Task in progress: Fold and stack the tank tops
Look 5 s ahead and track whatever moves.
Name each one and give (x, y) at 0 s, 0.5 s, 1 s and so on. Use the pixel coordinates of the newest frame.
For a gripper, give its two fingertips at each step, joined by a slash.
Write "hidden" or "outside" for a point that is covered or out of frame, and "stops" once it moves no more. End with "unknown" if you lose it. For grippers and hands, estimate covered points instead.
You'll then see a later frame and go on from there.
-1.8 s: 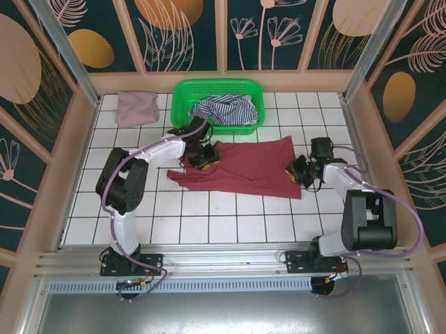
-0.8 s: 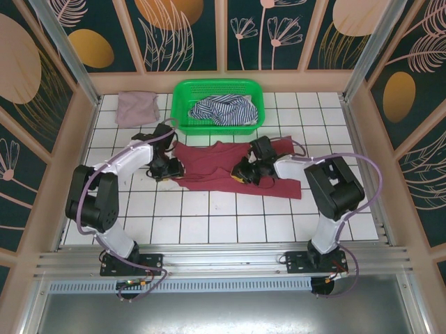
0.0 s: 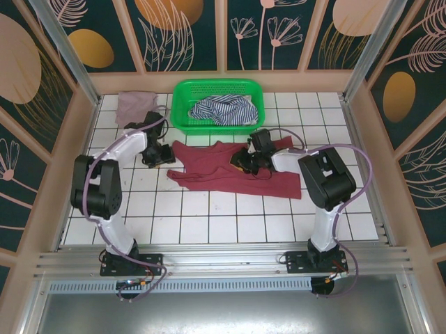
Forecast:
red tank top: (240, 168) (240, 168) (238, 172) (235, 176) (236, 178) (238, 180) (238, 180) (238, 180) (238, 179) (238, 179) (238, 175)
robot's left gripper: (159, 165)/(170, 163) (178, 163)/(187, 161) (175, 175)/(185, 173) (165, 185)/(175, 183) (157, 177)/(169, 174) (169, 153)/(180, 150) (169, 152)/(178, 150) (167, 157)/(175, 156) (172, 156)/(178, 156) (175, 154)/(175, 154) (173, 147)/(173, 147)
robot's right gripper: (231, 163)/(235, 166) (243, 158)/(249, 163) (255, 185)/(262, 190) (259, 197)/(266, 202) (260, 182)/(268, 189) (284, 148)/(293, 154) (285, 148)/(294, 153) (284, 147)/(292, 153) (281, 141)/(289, 145) (284, 143)/(285, 143) (288, 137)/(289, 137)

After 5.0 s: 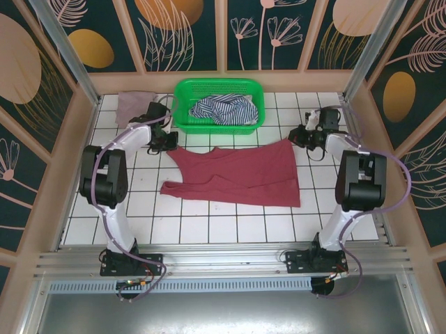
red tank top: (238, 175) (235, 177) (232, 184) (230, 186) stops
robot's left gripper: (173, 147)/(173, 147) (168, 155)/(169, 155) (165, 161)/(165, 161) (162, 163)/(162, 163) (161, 173)/(162, 173) (154, 172)/(161, 173) (172, 152)/(184, 150) (206, 162)/(215, 162) (213, 167)/(220, 167) (217, 168)/(217, 168) (213, 172)/(213, 172)
robot's right gripper: (288, 137)/(289, 137) (290, 150)/(290, 150) (296, 166)/(296, 166) (297, 171)/(297, 171) (296, 186)/(296, 186) (296, 188)/(298, 190) (297, 172)/(302, 176) (280, 171)/(284, 175) (280, 179)/(285, 183) stops

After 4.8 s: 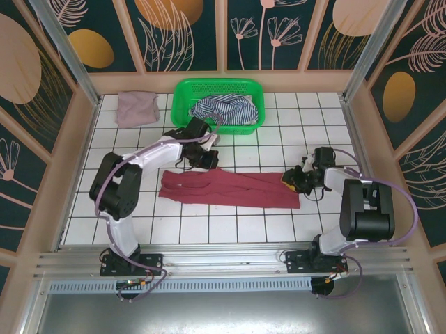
red tank top: (230, 189) (229, 190) (228, 191) (228, 192) (224, 196) (215, 195) (210, 191) stops
robot's left gripper: (215, 166)/(215, 166) (210, 185)/(210, 185) (199, 196)/(204, 197) (186, 180)/(194, 178) (169, 184)/(175, 182) (166, 161)/(173, 161) (160, 151)/(169, 151) (210, 189)/(222, 189) (239, 229)/(252, 229) (240, 241)/(252, 241) (242, 235)/(254, 234)
robot's right gripper: (282, 181)/(286, 184) (284, 182)/(288, 186) (276, 176)/(280, 180) (276, 187)/(280, 190) (272, 199)/(277, 202) (251, 221)/(257, 224) (257, 196)/(266, 200) (263, 202)/(273, 206) (265, 206)/(275, 210) (263, 207)/(270, 211) (263, 209)/(269, 212)

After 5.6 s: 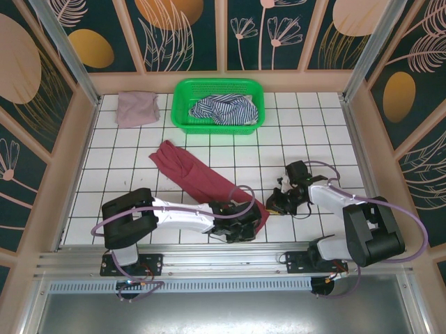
red tank top: (210, 191) (212, 191) (213, 191) (206, 184) (197, 180) (189, 177) (183, 175) (178, 172) (176, 170) stops
robot's left gripper: (250, 237)/(251, 236) (256, 238)/(256, 238) (254, 231)/(254, 231) (234, 208)/(234, 208) (205, 195)/(205, 195) (190, 192)/(191, 192) (183, 188)/(183, 188) (174, 181)/(175, 181) (158, 179)/(162, 178) (154, 170)/(163, 167) (173, 203)/(182, 197)
robot's right gripper: (266, 209)/(268, 210) (270, 209)/(270, 209) (269, 197)/(269, 197) (246, 178)/(246, 178) (220, 162)/(220, 162) (207, 162)/(207, 162) (201, 160)/(201, 160) (198, 156)/(198, 157) (186, 157)/(187, 158) (192, 147)/(197, 150) (204, 170)/(210, 172)

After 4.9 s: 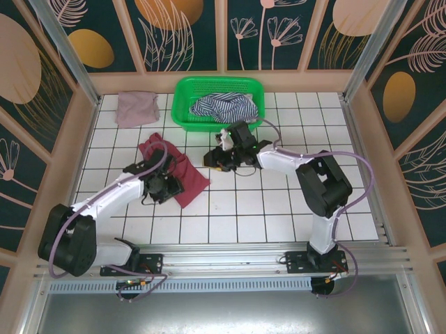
red tank top: (175, 169) (175, 169) (174, 170) (180, 174) (202, 190) (217, 199) (215, 195) (205, 188) (199, 182) (221, 196) (218, 197)
robot's left gripper: (170, 196)/(180, 191) (178, 206)/(187, 199) (182, 207)/(186, 204) (190, 207)/(190, 207) (217, 219)/(217, 219) (237, 233)/(237, 233) (224, 212)/(225, 211) (207, 199)/(208, 198) (207, 192)/(208, 192) (241, 218)/(242, 218) (218, 201)/(218, 201)
robot's right gripper: (203, 164)/(209, 166) (204, 176)/(211, 178) (204, 184)/(209, 185) (214, 189)/(214, 189) (238, 193)/(238, 193) (255, 206)/(255, 206) (241, 183)/(241, 183) (219, 169)/(219, 169) (219, 168)/(219, 168) (246, 181)/(246, 181) (224, 174)/(224, 174)

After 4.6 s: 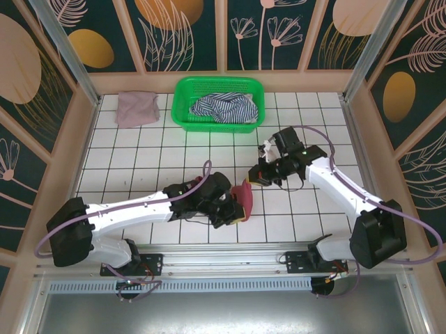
red tank top: (226, 199) (217, 197) (207, 195) (204, 193) (205, 193) (205, 192) (204, 189) (202, 186) (197, 179) (179, 158) (161, 138)
robot's left gripper: (243, 217)/(244, 217) (208, 199)/(209, 199) (188, 195)/(189, 193) (176, 180)/(184, 175) (188, 201)/(197, 195) (183, 190)/(192, 185) (184, 176)/(194, 172) (179, 187)/(191, 184) (186, 189)/(191, 187) (186, 178)/(186, 178) (150, 142)/(151, 142)
robot's right gripper: (247, 181)/(247, 181) (218, 173)/(218, 173) (204, 169)/(205, 169) (205, 161)/(209, 163) (216, 180)/(219, 181) (219, 193)/(222, 194) (216, 191)/(221, 192) (231, 177)/(238, 180) (239, 178)/(247, 181) (240, 177)/(249, 180) (243, 165)/(251, 168)

